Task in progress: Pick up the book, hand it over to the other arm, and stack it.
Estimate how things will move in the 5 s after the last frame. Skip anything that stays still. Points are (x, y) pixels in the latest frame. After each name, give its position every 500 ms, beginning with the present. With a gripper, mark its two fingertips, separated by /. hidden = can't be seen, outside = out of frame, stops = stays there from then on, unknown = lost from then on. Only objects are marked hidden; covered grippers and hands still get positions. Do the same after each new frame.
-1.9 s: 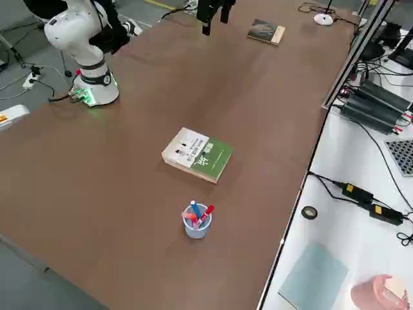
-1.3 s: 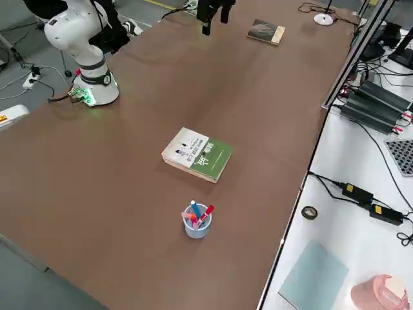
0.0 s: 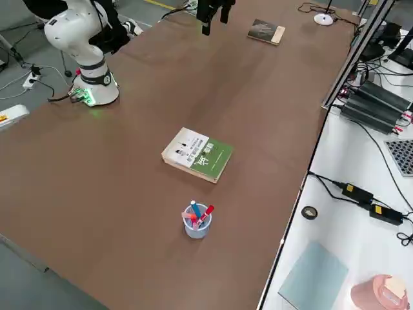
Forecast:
robot's left gripper: outside outside outside (281, 7)/(287, 3) (276, 13)/(281, 9) (271, 15)/(276, 13) (268, 14)/(274, 13) (266, 14)/(272, 15) (263, 18)/(268, 21) stops

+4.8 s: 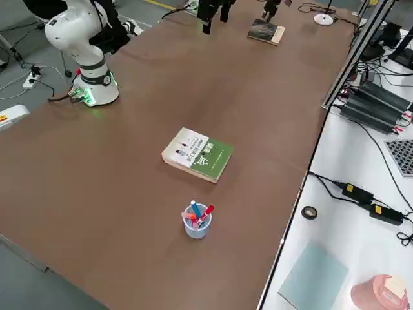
robot's left gripper: (263, 18)/(267, 21) (267, 17)/(271, 21) (266, 20)/(269, 24) (266, 22)/(269, 27) (266, 22)/(269, 27) (267, 22)/(270, 27) (268, 22)/(272, 27) (269, 23)/(272, 28) (269, 23)/(272, 28) (270, 25)/(272, 29) (270, 27)/(272, 29)

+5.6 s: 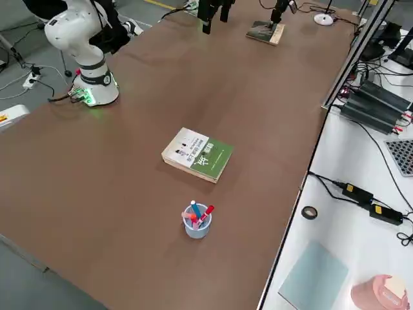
dark book with beige band: (265, 33) (265, 33) (267, 29) (269, 26) (272, 18) (275, 12) (277, 9) (278, 7) (276, 8) (274, 8) (269, 10)
robot's left gripper: (270, 28)/(271, 29) (270, 27)/(271, 28) (269, 25)/(270, 27) (273, 19)/(274, 21) (278, 10)/(278, 12) (283, 3)/(283, 5) outside/(284, 0) outside outside outside outside/(274, 1)
robot's right gripper: (207, 32)/(223, 21) (207, 32)/(223, 21) (207, 32)/(223, 21) (207, 32)/(223, 22) (207, 32)/(223, 22) (207, 32)/(223, 22) (207, 32)/(223, 22) (208, 32)/(224, 20) (212, 30)/(227, 17) (219, 29)/(234, 9) (222, 43)/(235, 19)

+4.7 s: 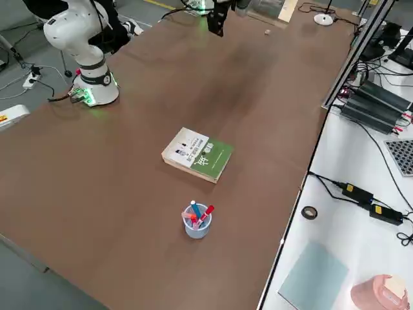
dark book with beige band: (274, 8) (266, 10) (260, 12) (255, 14) (252, 15) (251, 16) (251, 17) (249, 19) (248, 20) (246, 22) (244, 24)
robot's left gripper: outside/(277, 0) outside/(271, 2) (265, 1)/(264, 4) (260, 3)/(259, 7) (262, 3)/(261, 7) (262, 3)/(261, 6) (261, 7)/(260, 10) (262, 7)/(261, 10) (259, 9)/(258, 13) (254, 13)/(253, 17) (251, 16)/(251, 19)
robot's right gripper: (221, 34)/(234, 12) (223, 46)/(236, 22) (222, 46)/(235, 22) (216, 53)/(226, 28) (221, 51)/(231, 28) (227, 53)/(236, 31) (235, 52)/(244, 31) (238, 53)/(246, 33) (243, 49)/(251, 29) stops

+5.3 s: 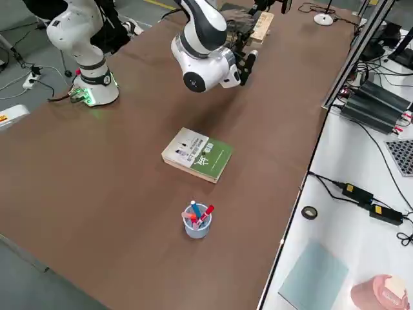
dark book with beige band: (243, 25) (241, 25) (239, 25) (238, 26) (238, 26) (237, 26) (237, 26) (237, 26) (236, 26) (235, 25) (233, 28)
robot's right gripper: (243, 52)/(251, 31) (242, 52)/(249, 32) (238, 52)/(246, 32) (234, 52)/(242, 33) (232, 47)/(241, 29) (230, 45)/(239, 26) (229, 43)/(238, 27) (230, 39)/(235, 28) (230, 33)/(233, 29) stops

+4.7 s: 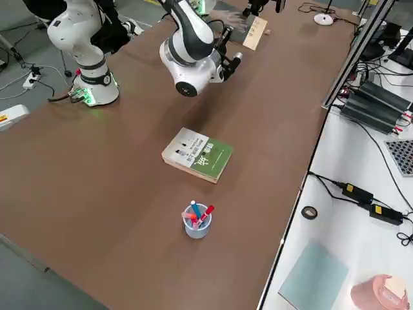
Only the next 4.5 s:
dark book with beige band: (235, 25) (231, 30) (228, 35) (221, 48) (212, 65) (204, 78) (198, 87) (192, 97) (192, 107) (192, 116)
robot's left gripper: (247, 15)/(246, 21) (251, 6)/(250, 23) (256, 2)/(258, 20) (268, 6)/(271, 20) (274, 10)/(280, 18) (282, 5)/(290, 8) outside outside outside outside
robot's right gripper: (229, 31)/(231, 28) (229, 30)/(231, 27) (225, 35)/(227, 32) (216, 49)/(218, 45) (204, 67)/(206, 64) (194, 77)/(196, 74) (188, 88)/(189, 85) (185, 100)/(187, 96) (185, 110)/(186, 107) (186, 119)/(187, 116)

